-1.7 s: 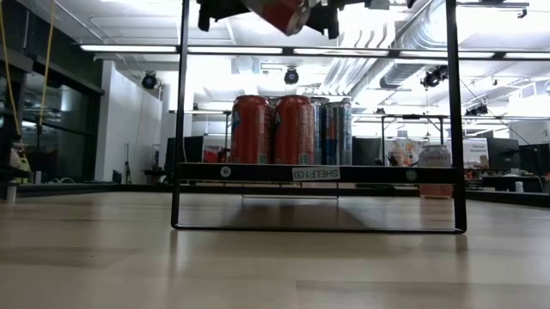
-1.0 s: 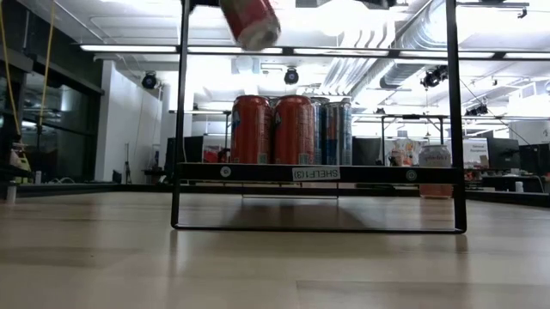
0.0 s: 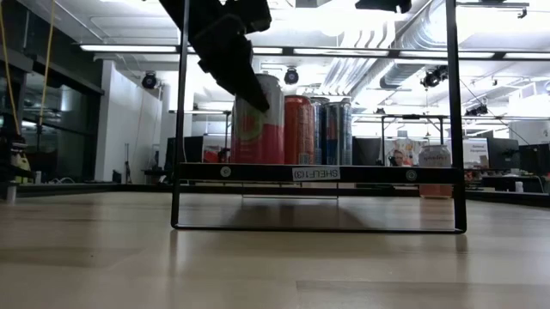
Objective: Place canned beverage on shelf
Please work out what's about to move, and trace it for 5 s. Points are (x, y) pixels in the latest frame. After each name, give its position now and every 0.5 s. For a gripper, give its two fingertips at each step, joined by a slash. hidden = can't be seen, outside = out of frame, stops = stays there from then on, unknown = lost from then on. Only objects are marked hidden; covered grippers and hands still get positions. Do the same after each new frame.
robot's left gripper: (260, 110)/(264, 109) (257, 88)/(263, 78) (238, 83)/(267, 60) (245, 99)/(279, 84) (239, 115)/(272, 105) (252, 102)/(260, 99) (261, 105)/(260, 98) (261, 105)/(261, 95) (262, 105)/(262, 92) (259, 49)/(263, 31) outside
robot's right gripper: outside/(355, 6) outside/(355, 7) outside/(355, 9) outside/(356, 14) outside/(357, 16) outside/(357, 20) (335, 18)/(349, 45) (334, 18)/(348, 44) (334, 18)/(348, 44) (332, 12)/(345, 40) (330, 2)/(341, 34)

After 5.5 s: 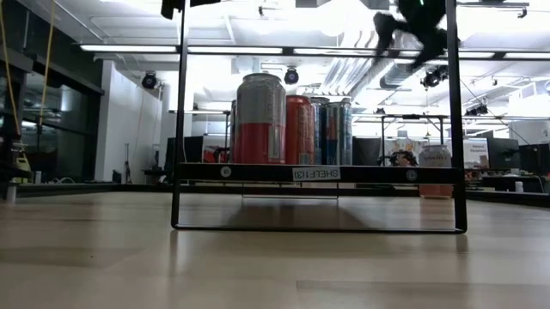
orange and white Spindrift can: (435, 172) (435, 172) (435, 172) (435, 172) (427, 144) (400, 96) (369, 77) (355, 110) (337, 123) (330, 124) (329, 123)
robot's right gripper: (372, 62)/(403, 70) (415, 125)/(452, 127) (416, 145)/(455, 146) (420, 156)/(457, 155) (420, 146)/(443, 146) (389, 49)/(405, 60) (366, 35)/(372, 54) (348, 81)/(354, 95) (341, 93)/(345, 106) (334, 95)/(335, 107) (335, 93)/(335, 107)

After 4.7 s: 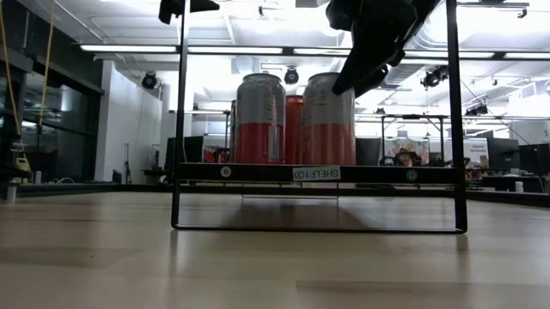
robot's right gripper: (335, 94)/(335, 107) (336, 93)/(335, 107) (334, 92)/(337, 108) (334, 90)/(337, 109) (357, 64)/(349, 84) outside/(323, 7) (353, 41)/(309, 66) (350, 72)/(310, 89) (355, 69)/(313, 88) (352, 84)/(311, 101) (335, 90)/(314, 102)

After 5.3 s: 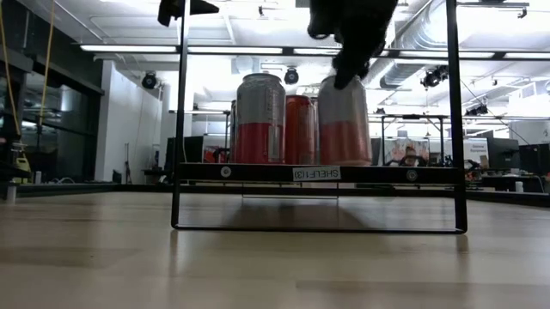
orange and white Spindrift can: (345, 124) (332, 120) (328, 120) (327, 120) (325, 120) (325, 124) stops
robot's right gripper: (336, 90)/(333, 104) (321, 88)/(333, 102) (314, 86)/(328, 101) (315, 86)/(329, 102) (315, 86)/(329, 102) (315, 84)/(329, 102) (312, 60)/(322, 88) (300, 29)/(305, 57) (333, 42)/(300, 57) (339, 83)/(298, 85) (343, 103)/(301, 104)

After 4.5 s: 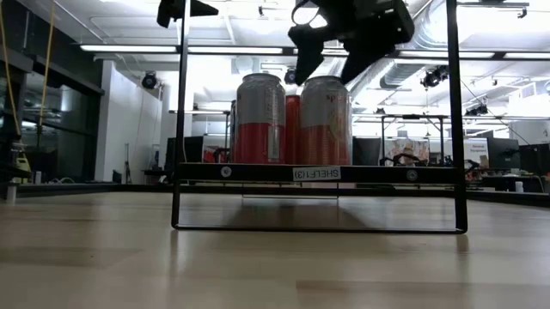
orange and white Spindrift can: (325, 125) (325, 125) (332, 120) (333, 118) (329, 120) (326, 122) stops
robot's right gripper: (339, 83)/(298, 85) (343, 103)/(301, 104) (342, 101)/(317, 106) (322, 97)/(333, 106) (317, 99)/(329, 108) (319, 97)/(329, 109) (317, 97)/(328, 109) (318, 96)/(327, 109) (318, 87)/(319, 99) (309, 33)/(302, 51) (300, 21)/(294, 42)

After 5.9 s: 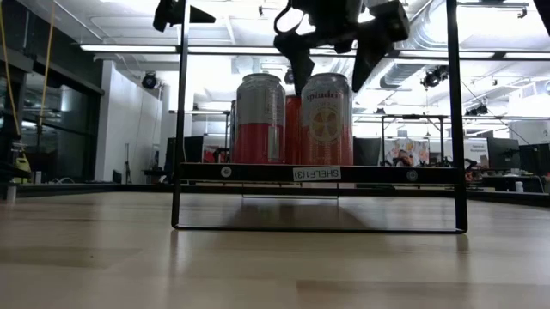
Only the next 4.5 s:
orange and white Spindrift can: (327, 124) (323, 124) (327, 125) (323, 124) (319, 123) (315, 121) (314, 120) (314, 120) (313, 122) (313, 125)
robot's right gripper: (351, 91)/(301, 97) (344, 93)/(302, 97) (330, 94)/(316, 104) (319, 92)/(320, 102) (312, 90)/(314, 101) (308, 90)/(312, 100) (307, 89)/(312, 100) (307, 89)/(312, 100) (306, 87)/(312, 101) (311, 73)/(311, 89)

